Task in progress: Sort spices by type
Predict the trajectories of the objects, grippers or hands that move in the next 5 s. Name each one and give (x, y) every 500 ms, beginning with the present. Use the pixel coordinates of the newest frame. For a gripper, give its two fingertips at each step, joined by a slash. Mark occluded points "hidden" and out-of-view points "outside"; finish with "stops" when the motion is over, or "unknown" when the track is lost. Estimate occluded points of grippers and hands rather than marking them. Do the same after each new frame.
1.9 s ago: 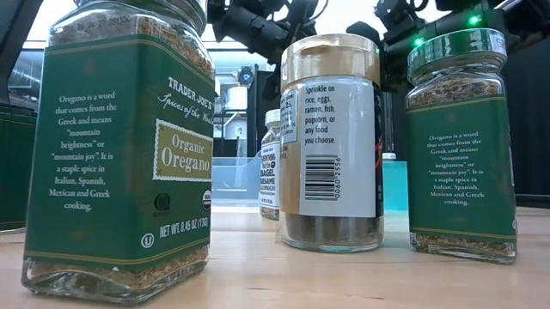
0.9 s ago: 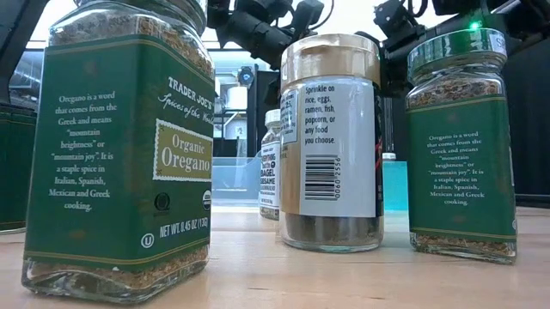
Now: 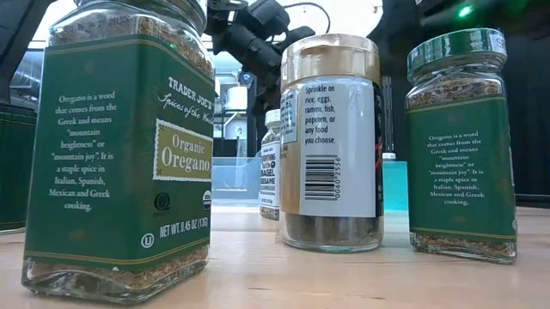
robot's left gripper: (311, 109)/(320, 98) (310, 113)/(316, 106) (314, 135)/(319, 131) (315, 141)/(320, 137) (321, 95)/(326, 85) (306, 15)/(295, 2) (352, 48)/(330, 54) (343, 74)/(362, 55) (341, 98)/(368, 79) (339, 125)/(368, 109) (334, 129)/(364, 114)
robot's right gripper: (348, 63)/(369, 76) (392, 25)/(415, 46) (392, 25)/(415, 45) (390, 22)/(413, 45) (385, 3)/(404, 28) outside outside outside outside outside outside

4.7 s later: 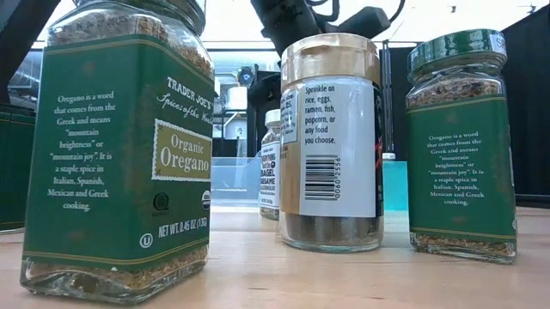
green-labelled spice jar: hidden hidden hidden hidden (372, 137) (384, 99) hidden hidden hidden hidden hidden
robot's left gripper: (329, 129)/(358, 115) (335, 133)/(366, 118) (342, 153)/(375, 139) (346, 163)/(372, 153) (357, 148)/(380, 137) (347, 87)/(363, 78) (331, 113)/(340, 110) (327, 142)/(334, 142) (319, 150)/(327, 151) (313, 144)/(323, 145) (304, 53)/(313, 42)

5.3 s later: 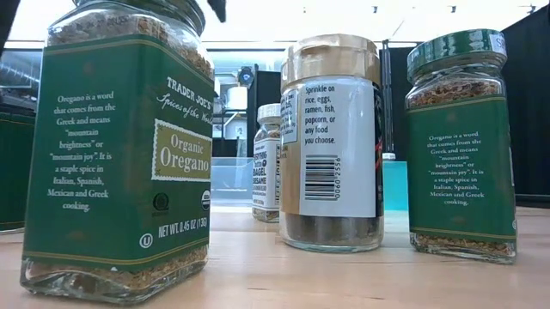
green-labelled spice jar: (15, 154) (15, 154) (15, 154) (15, 154) (15, 154) (15, 154) (15, 154) (27, 148) (46, 138) (211, 44) hidden
robot's left gripper: (220, 22)/(210, 8) (55, 3)/outside (24, 16)/outside (20, 66)/(33, 55) (29, 53)/outside (39, 98)/outside (37, 141)/outside (37, 145)/outside (70, 138)/(33, 138) (209, 50)/(205, 41) (313, 36)/(322, 26)

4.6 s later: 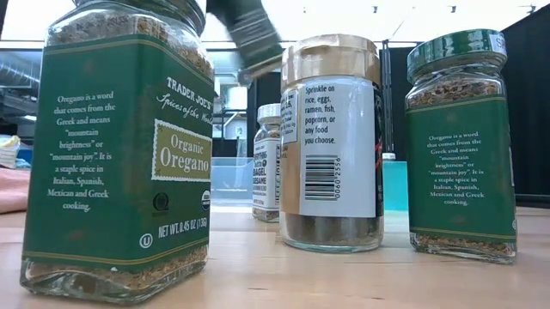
green-labelled spice jar: (247, 24) hidden hidden (359, 120) hidden hidden hidden hidden hidden hidden hidden
clear plastic bin: (236, 180) (236, 180) (236, 180) (236, 180) (236, 180) (234, 180) (227, 181) stops
teal plastic bin: (359, 185) (359, 185) (359, 185) (359, 185) (359, 185) (355, 185) (344, 185) stops
robot's left gripper: (240, 34)/(241, 24) (324, 47)/(333, 37) (335, 110)/(345, 106) (349, 127)/(358, 126) (338, 134)/(345, 133) (333, 156)/(339, 157) (342, 150)/(350, 152) (323, 90)/(328, 86) (249, 6)/outside (236, 71)/(201, 63) (278, 71)/(247, 65)

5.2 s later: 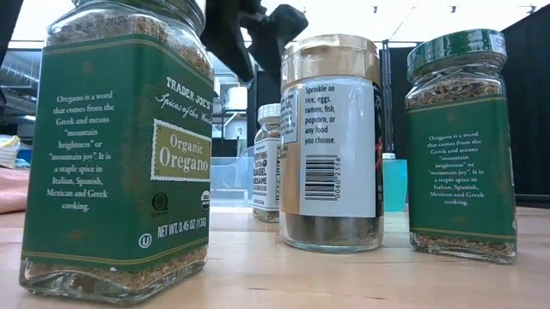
white-lidded bagel sesame seasoning jar: (272, 163) (277, 164) (282, 164) (287, 165) stops
robot's left gripper: (283, 84)/(254, 80) (295, 106)/(264, 105) (304, 107)/(280, 106) (291, 85)/(283, 79) (248, 60)/(244, 48) (203, 27)/(198, 10) (191, 36)/(184, 22) (190, 37)/(181, 26) stops
robot's right gripper: outside outside outside outside outside outside/(300, 21) (272, 59)/(279, 73) (287, 77)/(289, 89) (281, 100)/(284, 110) (276, 106)/(283, 117) (280, 120)/(288, 129)

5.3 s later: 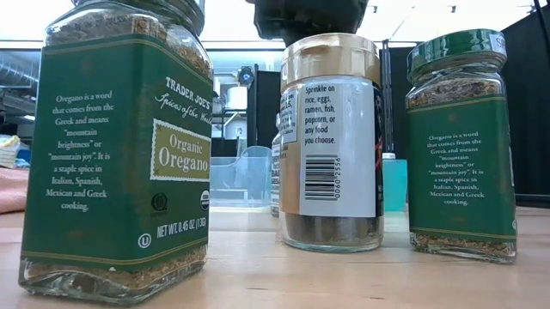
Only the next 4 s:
white-lidded bagel sesame seasoning jar: (290, 165) (290, 165) (290, 165) hidden hidden (407, 103) hidden hidden hidden
robot's left gripper: (194, 37)/(183, 27) (198, 35)/(188, 25) (199, 34)/(189, 25) (209, 32)/(207, 21) (205, 49)/(207, 39) (215, 56)/(221, 45) (220, 54)/(227, 43) stops
robot's right gripper: (286, 125)/(292, 133) (296, 134)/(302, 141) (290, 134)/(299, 139) (280, 97)/(294, 112) (333, 60)/(349, 67) (403, 101)/(416, 96) (410, 138)/(425, 134) (400, 157)/(416, 154) (399, 159)/(420, 155)

